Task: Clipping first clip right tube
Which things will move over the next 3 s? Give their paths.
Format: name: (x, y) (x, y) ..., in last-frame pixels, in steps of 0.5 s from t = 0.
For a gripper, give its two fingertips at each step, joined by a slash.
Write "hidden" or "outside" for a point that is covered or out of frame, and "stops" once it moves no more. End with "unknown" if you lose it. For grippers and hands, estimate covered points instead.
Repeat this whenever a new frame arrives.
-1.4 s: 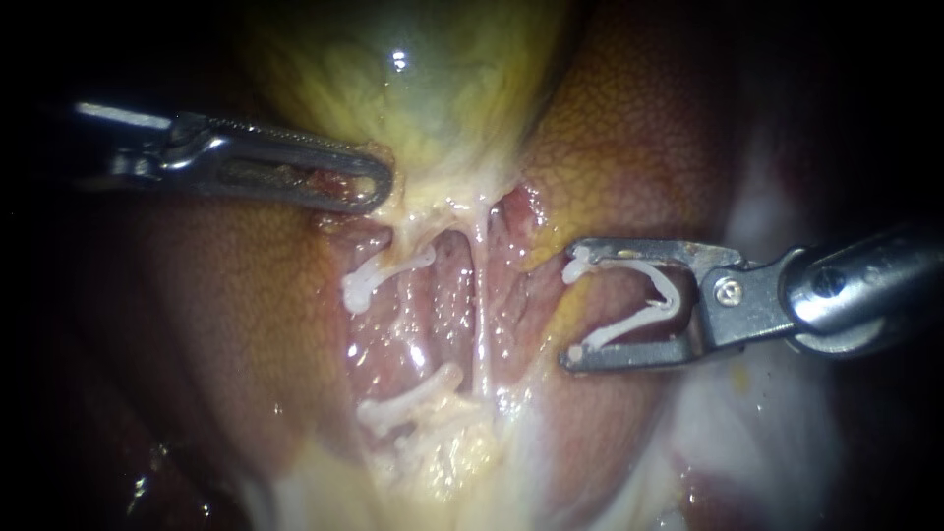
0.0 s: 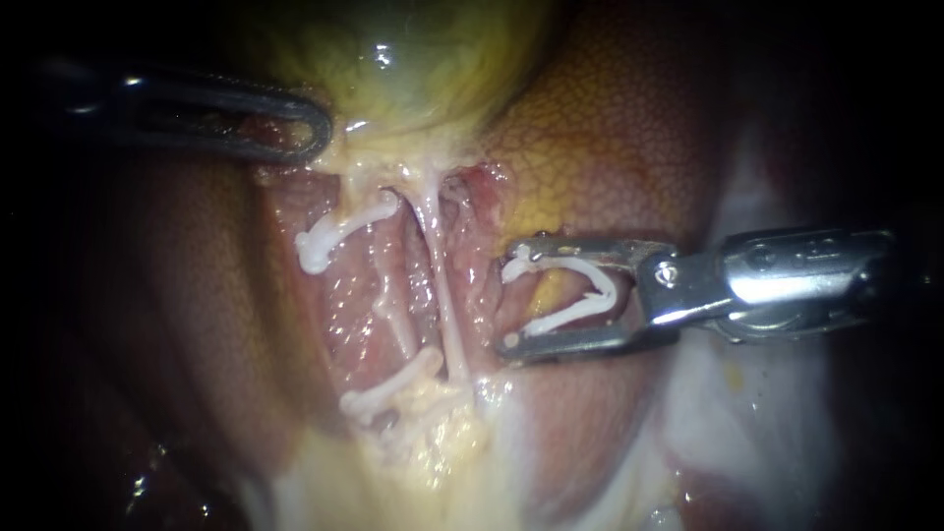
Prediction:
white surgical clip: (561, 292) (519, 307) (488, 322) (453, 350) (449, 386) (447, 406) (447, 403)
right gripper: (509, 249)/(500, 348) (474, 271)/(460, 360) (441, 286)/(431, 375) (401, 322)/(404, 407) (392, 358)/(407, 450) (384, 389)/(403, 464) (379, 401)/(394, 445)

